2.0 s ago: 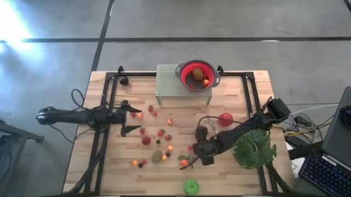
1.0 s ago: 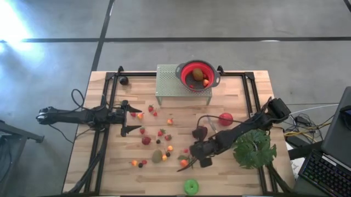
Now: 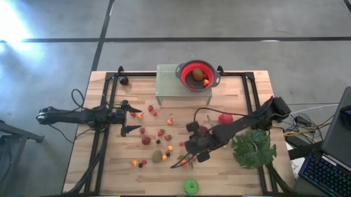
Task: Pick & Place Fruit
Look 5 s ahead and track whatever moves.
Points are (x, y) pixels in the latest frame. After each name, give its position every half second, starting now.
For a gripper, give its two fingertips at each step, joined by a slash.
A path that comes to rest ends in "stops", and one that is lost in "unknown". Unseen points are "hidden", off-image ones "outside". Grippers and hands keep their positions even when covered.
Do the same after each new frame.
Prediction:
small red raspberry: (182, 144) (181, 128) (184, 101) (192, 78) (197, 71) (200, 73) (203, 74) (206, 76) (205, 77) (204, 77) hidden
robot's right gripper: (188, 141)/(188, 141) (188, 128)/(188, 128) (193, 101)/(193, 101) (201, 80)/(201, 80) (204, 72)/(204, 72) (206, 72)/(206, 72) (208, 73)/(208, 73) (210, 75)/(210, 75) (209, 75)/(210, 75) (203, 77)/(205, 72) (198, 85)/(199, 83)

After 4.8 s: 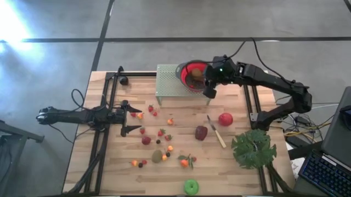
robot's right gripper: (200, 80)/(202, 76) (195, 102)/(195, 101) (193, 127)/(193, 127) (192, 149)/(192, 149) (191, 161)/(190, 160) (191, 165)/(190, 160) (191, 164)/(189, 158) (190, 162)/(189, 157) (190, 159)/(190, 157) stops

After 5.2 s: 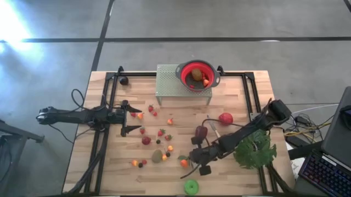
robot's right gripper: (189, 158)/(189, 158) (186, 148)/(186, 148) (181, 130)/(181, 130) (186, 100)/(186, 100) (194, 76)/(194, 76) (199, 71)/(199, 71) (203, 70)/(203, 70) (204, 71)/(204, 71) (204, 71)/(204, 70) (201, 69)/(204, 66) (193, 83)/(194, 81)

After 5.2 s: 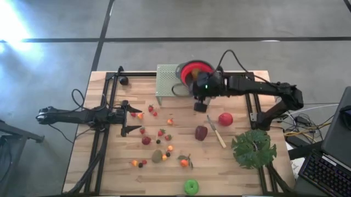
green apple: (191, 187) (191, 187) (191, 187) (191, 187) (191, 187) (191, 187) (193, 188) (193, 186) (192, 174) (189, 138) (192, 90)
robot's right gripper: (190, 93)/(190, 92) (192, 128)/(192, 127) (197, 155)/(197, 155) (198, 172)/(198, 171) (196, 186)/(192, 180) (193, 190)/(189, 183) (191, 189)/(189, 185) (191, 187)/(191, 187) (192, 174)/(192, 174) (191, 140)/(191, 140) (194, 85)/(194, 85)

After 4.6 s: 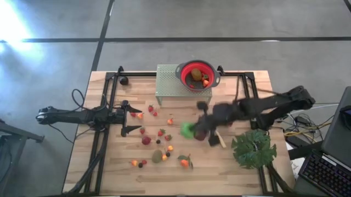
green apple: (188, 130) (193, 80) (194, 70) (195, 67) (196, 70) (195, 78) (193, 80) stops
robot's right gripper: (191, 130)/(191, 130) (195, 78)/(195, 78) (195, 65)/(195, 65) (196, 64)/(196, 63) (197, 63)/(200, 60) (200, 61)/(204, 56) (195, 82)/(195, 78) (191, 114)/(190, 112) (192, 137)/(191, 135) (195, 155)/(194, 152) (193, 156)/(190, 151)

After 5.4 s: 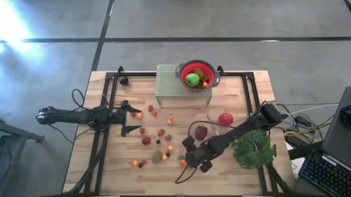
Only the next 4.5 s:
small orange with leaves: (185, 162) (185, 162) (184, 162) (184, 159) (185, 155) (186, 136) (191, 90) (192, 79) (192, 68) (192, 65)
robot's right gripper: (191, 158)/(187, 153) (191, 157)/(189, 155) (190, 157)/(190, 157) (190, 155)/(190, 155) (190, 151)/(190, 151) (193, 131)/(193, 131) (198, 92)/(198, 92) (200, 69)/(200, 69) (200, 66)/(200, 66) (199, 69)/(199, 69)

